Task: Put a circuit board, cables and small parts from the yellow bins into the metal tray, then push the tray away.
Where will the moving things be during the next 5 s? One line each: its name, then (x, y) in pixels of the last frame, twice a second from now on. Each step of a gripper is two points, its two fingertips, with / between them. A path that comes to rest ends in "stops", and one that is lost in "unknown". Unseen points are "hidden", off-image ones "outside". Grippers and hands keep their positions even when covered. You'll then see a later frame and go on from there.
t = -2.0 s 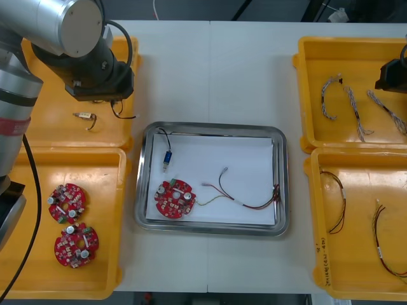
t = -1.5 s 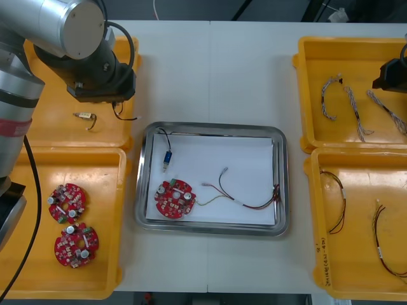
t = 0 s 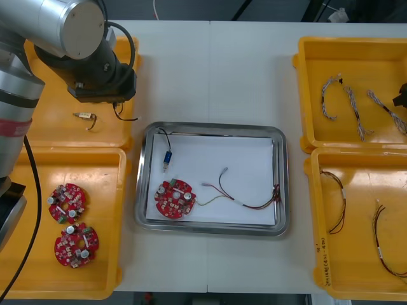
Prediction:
grey twisted cable: (389, 112) (389, 112) (388, 112) (388, 111) (389, 106) (390, 102) hidden hidden (385, 61) (339, 97) (289, 131)
right gripper: (394, 104)/(402, 93) (381, 112)/(389, 101) (378, 115)/(386, 104) (380, 115)/(386, 106) (385, 108)/(389, 102) (388, 102)/(390, 98) outside outside (385, 66)/(383, 61) (338, 100)/(337, 95) (285, 132)/(287, 127)

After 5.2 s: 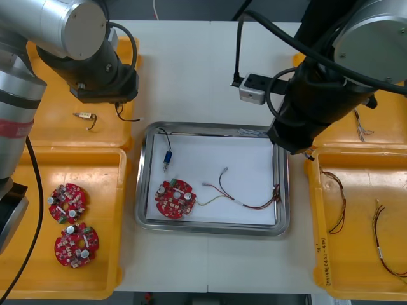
grey twisted cable: (277, 137) (250, 141) (245, 149) (241, 156) (237, 158) stops
small silver motor with black lead: (121, 102) (121, 102) (121, 102) (121, 102) (121, 102) (121, 102) (122, 105) (128, 109) (142, 116) (160, 131) (176, 145)
left gripper: (116, 91)/(125, 92) (116, 91)/(125, 92) (116, 91)/(125, 92) (116, 91)/(125, 92) (116, 91)/(125, 92) (116, 91)/(125, 92) (116, 94)/(125, 94) (122, 98)/(131, 99) (137, 106)/(145, 106) (155, 122)/(163, 123) (171, 137)/(179, 138)
right gripper: (272, 138)/(273, 133) (246, 142)/(247, 138) (242, 151)/(243, 147) (238, 158)/(239, 154) (235, 159)/(235, 155) (235, 162)/(236, 153) (242, 164)/(243, 150) (252, 154)/(255, 139) (279, 136)/(283, 120) (333, 132)/(339, 115) (379, 138)/(392, 118)

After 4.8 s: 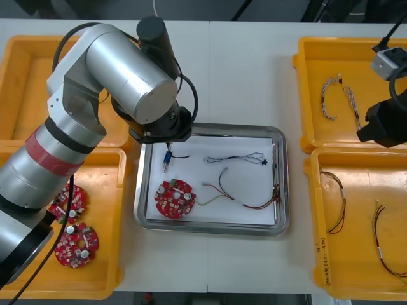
small silver motor with black lead: (172, 140) (180, 151) (185, 157) (189, 159) stops
left gripper: (167, 132)/(175, 132) (175, 144)/(183, 145) (181, 151)/(188, 151) (180, 150)/(190, 151) (170, 141)/(185, 142) (160, 133)/(180, 134) (138, 122)/(159, 122) (107, 110)/(128, 108) (82, 112)/(100, 108) (60, 125)/(73, 121) (36, 142)/(47, 138)
right gripper: (359, 137)/(368, 119) (389, 139)/(404, 117) outside outside outside outside outside (370, 154)/(386, 133) (349, 162)/(362, 142) (308, 174)/(315, 156) (249, 189)/(251, 173)

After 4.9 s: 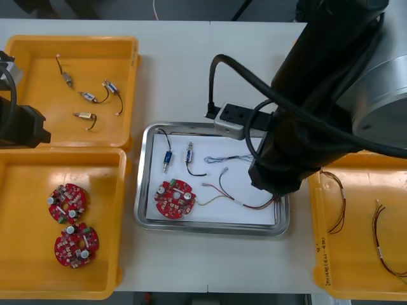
left gripper: (38, 141)/(50, 137) (27, 146)/(38, 141) stops
right gripper: (256, 184)/(258, 168) (224, 208)/(225, 194) (212, 231)/(213, 219) (205, 238)/(205, 227) (205, 234)/(206, 224) (205, 234)/(206, 226) (206, 235)/(207, 227) (207, 235)/(207, 228) (206, 235)/(207, 228) (206, 234)/(206, 227) (206, 227)/(206, 221)

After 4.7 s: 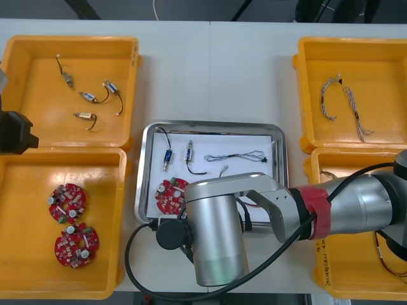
grey twisted cable: (236, 156) (236, 150) (236, 143) (236, 135) (234, 122) (233, 107) (233, 91) (233, 76) (233, 64) (234, 55) (236, 51)
small silver motor with black lead: (190, 158) (191, 151) (192, 144) (192, 135) (190, 123) (190, 109) (191, 94) (192, 79) (193, 67) (194, 58) (197, 54)
metal tray: (212, 176) (212, 168) (212, 160) (212, 150) (210, 137) (211, 121) (212, 105) (213, 88) (213, 75) (214, 65) (217, 62)
round red circuit board: (175, 197) (175, 189) (175, 180) (175, 171) (175, 157) (176, 142) (178, 125) (180, 109) (181, 96) (182, 85) (185, 82)
small blue motor with black lead: (167, 151) (168, 144) (169, 136) (169, 128) (168, 115) (168, 102) (169, 87) (170, 73) (172, 61) (173, 51) (176, 48)
multicoloured wire harness: (238, 194) (238, 186) (238, 179) (237, 170) (235, 156) (235, 140) (236, 122) (236, 105) (237, 92) (238, 82) (240, 78)
right gripper: (205, 233)/(206, 227) (206, 223)/(206, 217) (206, 214)/(206, 207) (206, 203)/(207, 197) (205, 188)/(206, 181) (206, 170)/(207, 164) (208, 151)/(209, 145) (210, 132)/(211, 126) (211, 118)/(212, 112) (213, 106)/(214, 100) (216, 103)/(216, 97)

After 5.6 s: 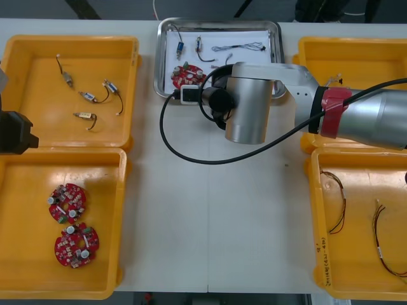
right gripper: (219, 98)/(219, 93) (214, 106)/(215, 96) (209, 117)/(210, 104) (217, 131)/(219, 116) (248, 138)/(251, 123) (320, 134)/(322, 122) (392, 130)/(392, 121) outside outside outside outside

